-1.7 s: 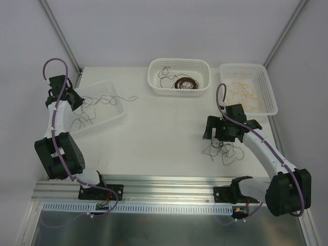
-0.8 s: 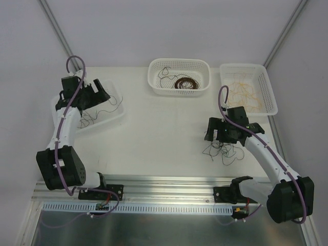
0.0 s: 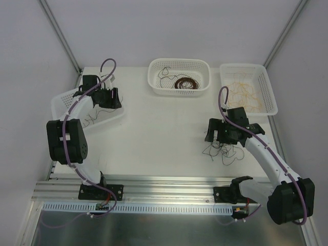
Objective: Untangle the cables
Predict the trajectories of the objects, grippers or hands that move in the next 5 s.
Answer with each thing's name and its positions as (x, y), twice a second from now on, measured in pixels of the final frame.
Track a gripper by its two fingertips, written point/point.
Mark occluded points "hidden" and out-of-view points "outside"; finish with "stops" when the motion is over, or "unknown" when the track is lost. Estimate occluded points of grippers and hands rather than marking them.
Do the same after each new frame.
long thin black cable: (224, 150) (224, 150) (224, 150) (224, 150) (224, 150) (221, 150) (201, 148) (176, 140) (175, 139) (175, 138) (174, 135)
short thin black cable: (219, 147) (219, 147) (219, 147) (219, 147) (219, 147) (216, 146) (198, 146) (176, 135) (175, 135) (176, 133) (176, 131)
robot's left gripper: (113, 105)/(121, 106) (119, 107)/(121, 107) (121, 105)/(121, 105) (114, 95)/(115, 95) (91, 111)/(95, 110) (82, 113)/(98, 103) (88, 108)/(105, 100) (125, 120)/(141, 118) (155, 131)/(168, 132) (160, 134)/(170, 135) (164, 134)/(166, 134)
robot's right gripper: (206, 140)/(222, 141) (206, 140)/(222, 142) (206, 140)/(222, 142) (206, 140)/(222, 142) (208, 141)/(224, 142) (214, 142)/(231, 145) (187, 147)/(201, 146) (172, 134)/(186, 130) (183, 135)/(192, 134) (182, 136)/(185, 135) (184, 135)/(184, 135)

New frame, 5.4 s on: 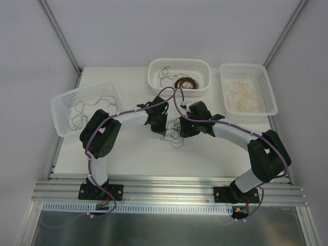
long thin black cable: (174, 133) (174, 133) (174, 132) (175, 128) (180, 121) (184, 114) (177, 125) (170, 136) (168, 139) stops
short thin black cable: (175, 129) (175, 128) (176, 128) (185, 121) (198, 111) (211, 100) (195, 114) (177, 129) (173, 133) stops
robot's left gripper: (165, 134)/(165, 134) (165, 135)/(165, 135) (165, 136)/(165, 137) (156, 135)/(156, 135) (140, 133)/(141, 133) (135, 137)/(136, 137) (135, 133)/(136, 133) (136, 131)/(146, 131) (141, 133)/(153, 134) (160, 138)/(170, 139) (165, 142)/(166, 142)
robot's right gripper: (181, 135)/(185, 133) (181, 132)/(187, 130) (181, 131)/(182, 130) (194, 121)/(194, 121) (222, 99)/(222, 99) (238, 88)/(238, 88) (221, 114)/(222, 114) (214, 132)/(224, 134) (194, 136)/(205, 134) (186, 136)/(198, 134) (171, 131)/(182, 130)

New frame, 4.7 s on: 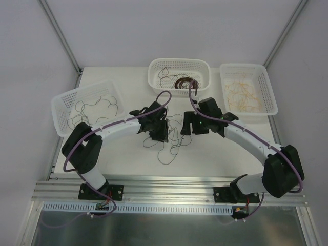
long thin black cable: (168, 139) (169, 139) (171, 129) (162, 117) (149, 111) (139, 113) (127, 115) (132, 125) (149, 132) (158, 137) (160, 138)
short thin black cable: (173, 133) (173, 133) (189, 126) (210, 128) (211, 127) (210, 128) (219, 123) (219, 119) (205, 115) (186, 112) (178, 113)
robot's left gripper: (164, 141)/(168, 141) (163, 143)/(164, 143) (145, 133)/(145, 133) (102, 94)/(103, 94) (69, 72)/(70, 71) (67, 80)/(68, 80) (91, 100)/(91, 100) (111, 104)/(112, 104) (148, 119)/(160, 124) (170, 113)/(182, 123) (183, 110)/(185, 111)
robot's right gripper: (181, 133)/(193, 132) (168, 134)/(178, 133) (184, 131)/(184, 131) (219, 132)/(219, 132) (222, 134)/(222, 134) (225, 134)/(225, 134) (232, 120)/(232, 120) (234, 115)/(234, 115) (219, 107)/(219, 107) (195, 105)/(196, 105) (184, 106)/(185, 106)

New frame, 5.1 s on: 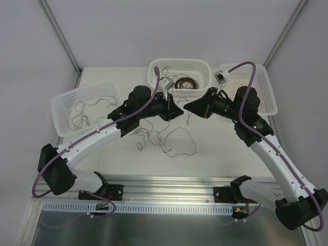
long thin black cable: (160, 138) (160, 138) (160, 138) (160, 138) (160, 138) (160, 138) (162, 137) (169, 134) (176, 133) (175, 130) (173, 120)
short thin black cable: (177, 114) (150, 104) (109, 94) (96, 101) (100, 105) stops
robot's left gripper: (183, 111)/(183, 111) (149, 92)/(150, 92) (97, 80)/(97, 80) (79, 100)/(87, 94) (84, 104)/(100, 96) (124, 123)/(138, 122) (128, 132)/(142, 133) (129, 134)/(143, 134) (141, 126)/(152, 131) (149, 125)/(156, 131) (155, 125)/(155, 126)
robot's right gripper: (184, 106)/(185, 105) (184, 114)/(195, 109) (186, 117)/(199, 111) (185, 119)/(198, 113) (177, 129)/(189, 123) (163, 140)/(171, 135) (155, 138)/(156, 137) (164, 120)/(164, 120) (168, 122)/(168, 122) (169, 122)/(169, 122) (175, 119)/(175, 119)

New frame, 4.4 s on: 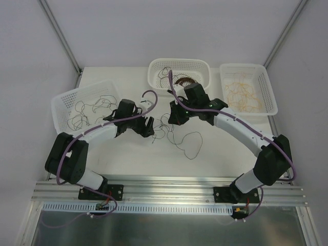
long thin black cable: (176, 133) (173, 123) (171, 113) (167, 103) (155, 97) (151, 101) (153, 115) (164, 140) (170, 139) stops
robot's left gripper: (146, 126)/(154, 132) (156, 127)/(157, 128) (139, 106)/(139, 106) (103, 79)/(103, 79) (43, 70)/(44, 70) (38, 72)/(39, 72) (96, 89)/(96, 89) (132, 129)/(137, 130) (136, 119)/(150, 125) (158, 129)/(172, 132) (166, 135)/(176, 134)
robot's right gripper: (169, 122)/(169, 122) (169, 121)/(169, 121) (212, 107)/(212, 107) (232, 108)/(232, 108) (238, 115)/(238, 115) (238, 117)/(238, 117) (219, 123)/(219, 123) (203, 133)/(204, 133) (199, 130)/(209, 130) (188, 138)/(197, 137) (183, 138)/(193, 141)

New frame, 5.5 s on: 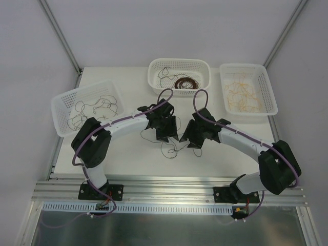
long thin black cable: (170, 139) (168, 139) (168, 130) (164, 133) (173, 135) (175, 136) (175, 136) (173, 131) (166, 129) stops
robot's left gripper: (169, 141)/(178, 139) (173, 142)/(174, 142) (140, 112)/(140, 112) (128, 114)/(130, 113) (151, 125)/(161, 129) (183, 134)/(187, 142) (189, 141)/(190, 141) (163, 132)/(164, 132) (152, 129)/(153, 129) (165, 129)/(171, 130) (161, 123)/(178, 124)
robot's right gripper: (180, 141)/(188, 146) (184, 147)/(184, 147) (203, 148)/(203, 148) (214, 140)/(214, 140) (206, 132)/(206, 132) (202, 131)/(202, 131) (202, 130)/(202, 130) (219, 125)/(219, 125) (211, 127)/(211, 127) (188, 131)/(198, 135) (196, 128)/(212, 130)

